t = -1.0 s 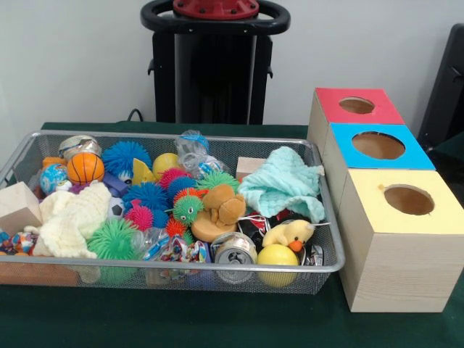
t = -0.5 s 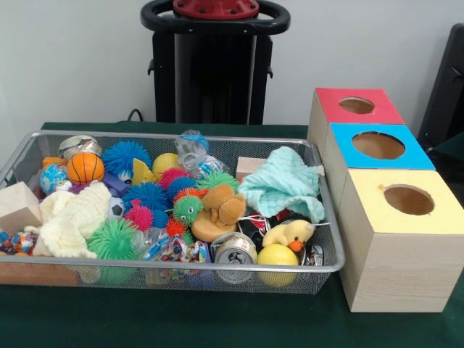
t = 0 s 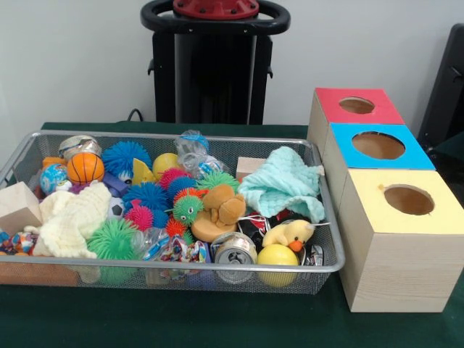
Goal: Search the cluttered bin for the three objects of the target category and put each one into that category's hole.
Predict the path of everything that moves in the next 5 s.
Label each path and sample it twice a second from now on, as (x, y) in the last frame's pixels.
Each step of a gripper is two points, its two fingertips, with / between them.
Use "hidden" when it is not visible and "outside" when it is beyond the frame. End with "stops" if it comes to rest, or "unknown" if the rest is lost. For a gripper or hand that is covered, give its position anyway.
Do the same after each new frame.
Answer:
gripper: outside outside outside (362, 32)/(327, 29) (367, 45)/(330, 42) (367, 49)/(330, 47) (364, 39)/(327, 37) (350, 27)/(312, 24) (315, 18)/(274, 13) (310, 22)/(268, 17) (310, 29)/(267, 24)

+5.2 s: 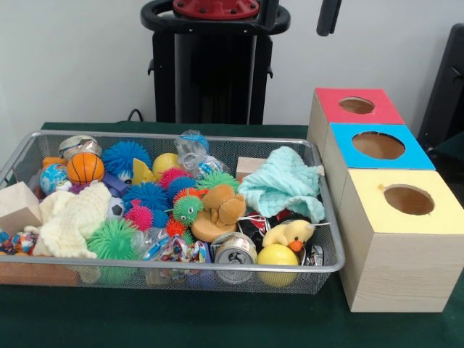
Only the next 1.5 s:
gripper: (310, 33)/(267, 28) (304, 58)/(263, 54) (303, 62)/(262, 58) (301, 62)/(260, 58)

